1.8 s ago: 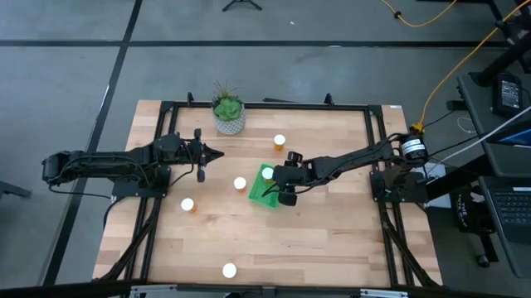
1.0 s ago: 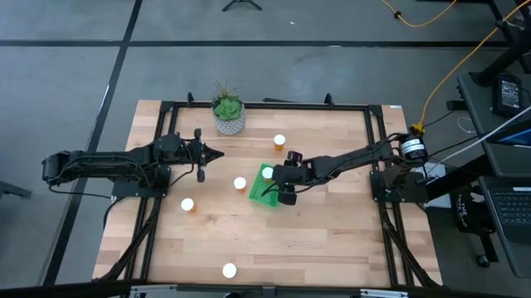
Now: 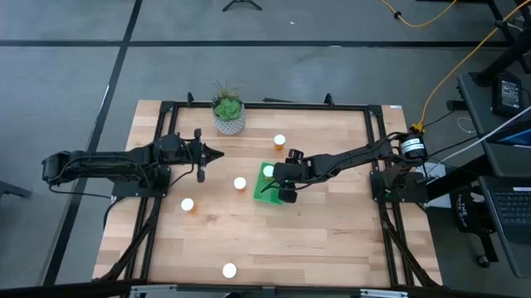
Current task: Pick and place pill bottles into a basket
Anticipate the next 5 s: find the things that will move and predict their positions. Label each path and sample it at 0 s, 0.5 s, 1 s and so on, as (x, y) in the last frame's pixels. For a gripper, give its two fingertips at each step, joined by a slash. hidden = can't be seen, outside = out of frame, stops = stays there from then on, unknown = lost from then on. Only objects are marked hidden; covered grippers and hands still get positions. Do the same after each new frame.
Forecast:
robot's left gripper: (224, 155)/(224, 155) (224, 155)/(224, 155) (224, 155)/(224, 155) (224, 155)/(224, 155) (224, 155)/(224, 155) (224, 151)/(224, 154) (224, 155)/(224, 158) (221, 164)/(220, 167) (225, 178)/(224, 187) (226, 172)/(227, 185) (227, 172)/(229, 185)
robot's right gripper: (279, 181)/(282, 169) (279, 181)/(282, 169) (279, 180)/(282, 169) (279, 179)/(283, 165) (279, 178)/(282, 164) (271, 172)/(274, 155) (283, 167)/(288, 151) (287, 166)/(292, 150) stops

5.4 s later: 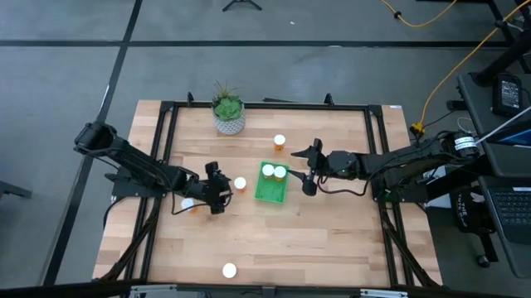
orange pill bottle with white cap: (241, 185) (241, 186) (242, 187) (242, 187) (242, 187) (244, 188) (248, 187) (253, 186) (261, 184) (268, 185) (272, 186)
robot's left gripper: (231, 181)/(233, 193) (237, 180)/(238, 193) (242, 180)/(243, 193) (242, 181)/(243, 193) (242, 182)/(243, 193) (242, 182)/(243, 193) (246, 176)/(246, 187) (251, 177)/(250, 190) (261, 177)/(260, 189) (270, 178)/(269, 190) (273, 179)/(271, 191)

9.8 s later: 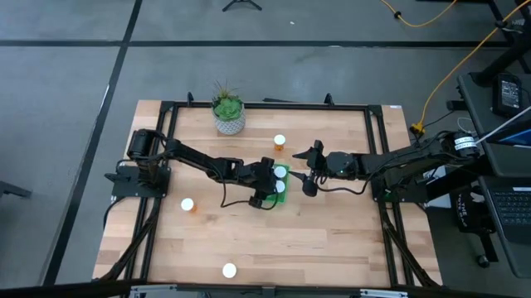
robot's left gripper: (280, 181)/(276, 192) (280, 179)/(276, 191) (279, 179)/(276, 191) (279, 178)/(276, 190) (280, 179)/(277, 191) (282, 178)/(278, 190) (283, 178)/(279, 190) (276, 177)/(273, 189) (242, 170)/(240, 185) (204, 176)/(203, 191) (187, 186)/(188, 200)

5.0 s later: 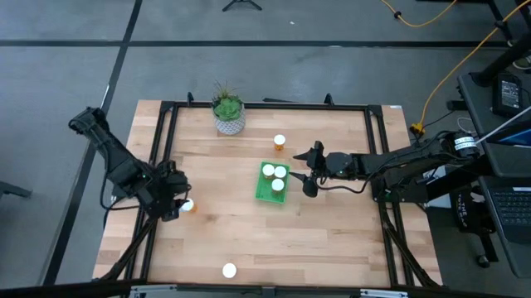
orange pill bottle with white cap: (189, 206) (189, 206) (189, 206) (189, 206) (189, 206) (190, 206) (191, 205) (191, 205) (192, 204) (193, 204) (201, 202)
robot's left gripper: (187, 186)/(188, 200) (177, 192)/(178, 206) (175, 202)/(178, 215) (176, 205)/(181, 217) (178, 204)/(183, 215) (181, 204)/(187, 215) (186, 200)/(193, 211) (190, 196)/(196, 207) (189, 197)/(195, 207) (190, 197)/(196, 207) (199, 193)/(204, 205)

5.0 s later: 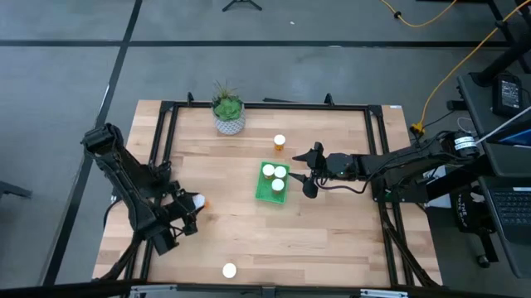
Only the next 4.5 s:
orange pill bottle with white cap: (201, 202) (222, 196) (245, 191) (251, 185) (257, 185) (264, 185) stops
robot's left gripper: (199, 193)/(204, 205) (224, 189)/(226, 201) (247, 185)/(246, 198) (254, 177)/(251, 190) (260, 174)/(256, 187) (267, 179)/(263, 190) stops

